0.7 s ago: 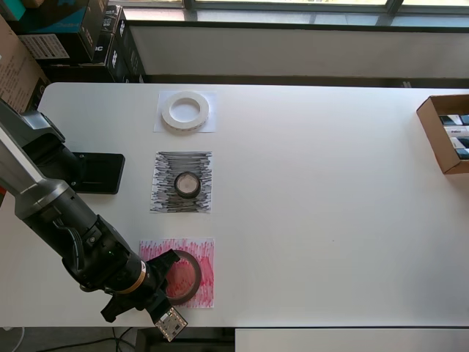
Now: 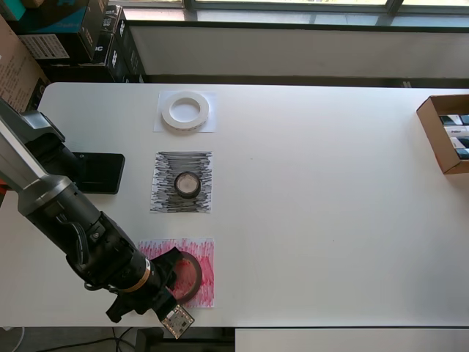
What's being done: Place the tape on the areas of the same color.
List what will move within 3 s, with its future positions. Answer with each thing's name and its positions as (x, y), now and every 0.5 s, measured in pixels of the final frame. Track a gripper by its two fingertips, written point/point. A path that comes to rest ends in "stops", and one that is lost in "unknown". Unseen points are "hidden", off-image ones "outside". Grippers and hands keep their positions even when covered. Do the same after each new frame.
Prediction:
robot's right gripper: (168, 288)/(159, 298) (171, 302)/(160, 316) (243, 217)/(240, 226) (274, 72)/(274, 73) outside (180, 30)/(180, 30) (139, 71)/(139, 72)

